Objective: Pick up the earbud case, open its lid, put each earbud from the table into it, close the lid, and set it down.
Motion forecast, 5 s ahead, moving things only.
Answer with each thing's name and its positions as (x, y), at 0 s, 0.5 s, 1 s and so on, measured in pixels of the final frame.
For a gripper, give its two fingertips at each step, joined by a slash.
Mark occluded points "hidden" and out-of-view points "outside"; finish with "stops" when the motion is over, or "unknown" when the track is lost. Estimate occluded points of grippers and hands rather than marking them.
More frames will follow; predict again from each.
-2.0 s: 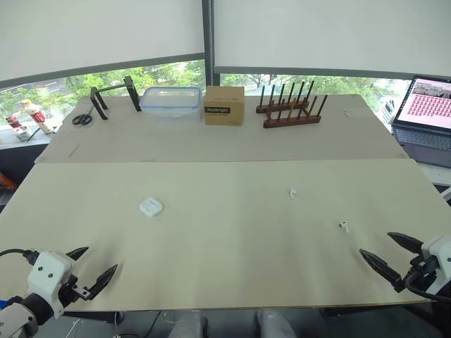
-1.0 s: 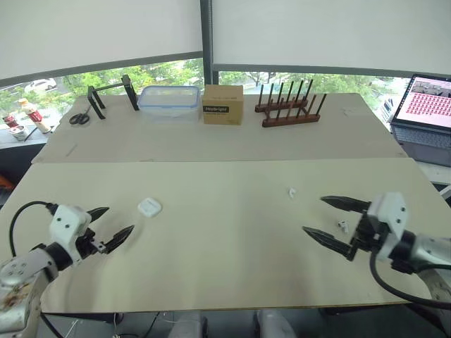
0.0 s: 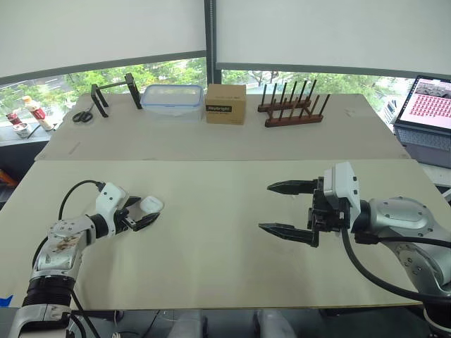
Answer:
white earbud case: (151, 206) (152, 205) (151, 203) (198, 200) (229, 200) (235, 203) (236, 205) (247, 204) (252, 205) (250, 209) (249, 211)
left gripper: (141, 198)/(160, 213) (144, 197)/(163, 211) (146, 198)/(161, 208) (195, 189)/(205, 210) (229, 186)/(234, 213) (235, 189)/(237, 218) (236, 191)/(239, 220) (223, 190)/(227, 221) (225, 192)/(229, 223) (243, 195)/(245, 227) (246, 202)/(249, 221)
right gripper: (259, 225)/(267, 188) (254, 215)/(264, 178) (251, 211)/(261, 173) (244, 214)/(255, 189) (237, 215)/(249, 200) (233, 214)/(244, 206) (232, 215)/(243, 209) (246, 214)/(255, 206) (253, 215)/(260, 203) (252, 218)/(257, 204) (252, 221)/(255, 204)

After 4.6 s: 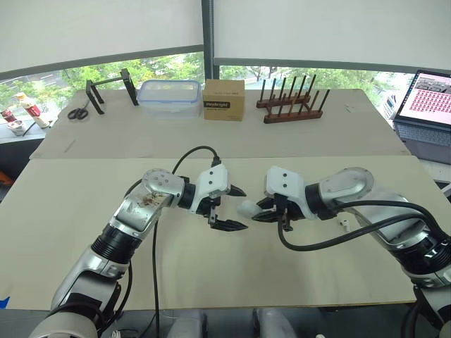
white earbud case: (249, 210) (248, 211) (250, 204) (251, 203) (252, 206) (234, 191) (228, 191) (228, 191) (231, 193) (231, 196) (229, 203)
white earbud: hidden hidden hidden hidden (295, 192) (299, 192) (296, 192) (295, 192) (293, 192) hidden (293, 232)
left gripper: (247, 196)/(248, 227) (245, 203)/(249, 220) (248, 201)/(254, 211) (249, 200)/(255, 210) (249, 207)/(256, 218) (232, 194)/(239, 201) (227, 194)/(234, 201) (226, 194)/(234, 201) (229, 195)/(237, 203) (229, 199)/(237, 206) (227, 206)/(235, 213)
right gripper: (252, 218)/(256, 204) (252, 222)/(255, 204) (262, 219)/(264, 189) (254, 209)/(257, 175) (255, 199)/(261, 166) (295, 227)/(310, 200) (337, 250)/(365, 231) (313, 220)/(343, 208) (282, 191)/(300, 187) (282, 192)/(292, 189) (288, 227)/(293, 220)

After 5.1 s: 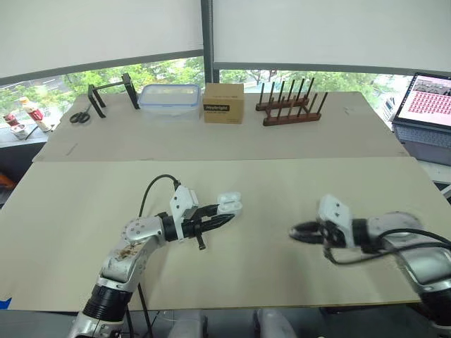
white earbud case: (229, 204) (230, 215) (233, 219) (233, 225) (235, 228) (236, 229) (237, 223) (238, 205) (237, 180) (237, 155) (239, 156)
white earbud: (293, 232) (334, 275) (341, 278) (343, 280) (343, 280) (342, 278) (321, 255) (293, 221) (263, 185) (233, 149) hidden
left gripper: (226, 207)/(235, 215) (227, 218)/(235, 226) (230, 222)/(238, 230) (230, 227)/(239, 236) (233, 230)/(241, 239) (234, 232)/(242, 241) (235, 226)/(243, 234) (236, 208)/(244, 216) (236, 182)/(245, 190) (236, 156)/(246, 165) (237, 160)/(247, 168)
right gripper: (290, 235)/(293, 227) (333, 281)/(328, 271) (339, 285)/(332, 268) (342, 280)/(336, 255) (341, 286)/(341, 262) (337, 284)/(337, 270) (318, 259)/(318, 249) (291, 223)/(293, 216) (261, 184)/(265, 179) (231, 144)/(237, 142) (230, 149)/(237, 147)

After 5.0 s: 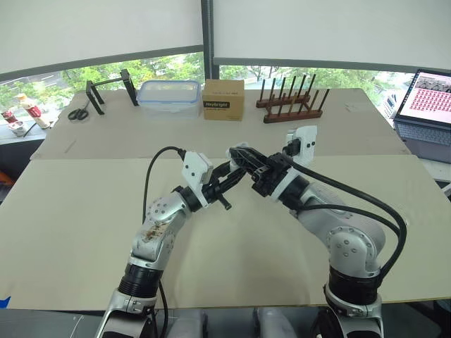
white earbud case: (239, 156) (239, 156) (240, 161) (241, 167) (242, 172) (242, 173) (240, 174) (240, 175) (237, 180) (236, 183) (237, 185)
white earbud: hidden hidden hidden hidden (240, 175) (240, 175) (238, 177) (237, 179) (235, 184) (233, 186) (235, 188)
white earbud: hidden hidden hidden hidden (346, 225) (348, 226) (348, 226) hidden (342, 266) stops
left gripper: (237, 160)/(247, 168) (237, 160)/(247, 168) (238, 165)/(248, 173) (239, 169)/(249, 177) (240, 174)/(249, 181) (240, 175)/(249, 182) (238, 177)/(248, 184) (237, 177)/(247, 185) (235, 182)/(245, 189) (234, 185)/(245, 192) (235, 187)/(246, 194)
right gripper: (230, 149)/(237, 147) (231, 149)/(238, 146) (268, 184)/(284, 178) (305, 219)/(329, 210) (342, 254)/(374, 242) (335, 227)/(366, 220) (330, 224)/(350, 225) (337, 227)/(346, 226) (336, 264)/(338, 256) (337, 274)/(337, 265) (340, 275)/(340, 262)

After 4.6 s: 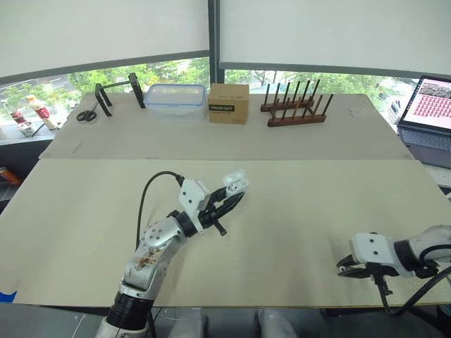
white earbud case: (236, 183) (238, 185) (240, 187) (240, 187) (239, 187) (245, 172) (246, 167) (245, 167) (249, 173) (264, 196) (277, 208)
white earbud: (233, 187) (235, 188) (237, 190) (237, 190) (236, 189) (242, 175) (242, 170) (241, 170) (244, 176) (259, 198) (273, 209)
white earbud: (344, 269) (345, 269) (347, 268) (346, 268) (336, 251) (271, 161) (260, 149) (251, 161) (253, 174) (269, 197) (285, 210)
left gripper: (234, 185)/(245, 192) (236, 187)/(246, 194) (237, 189)/(247, 196) (237, 189)/(247, 196) (237, 188)/(247, 195) (243, 174)/(254, 182) (244, 169)/(255, 176) (243, 170)/(254, 177) (247, 177)/(257, 185) (262, 198)/(271, 209) (273, 207)/(282, 220)
right gripper: (338, 275)/(337, 265) (340, 275)/(341, 261) (342, 275)/(345, 256) (341, 273)/(340, 257) (331, 255)/(331, 246) (266, 163)/(271, 156) (255, 149)/(262, 145) (248, 161)/(256, 154) (257, 167)/(268, 157) (291, 164)/(300, 156) (275, 194)/(279, 190)

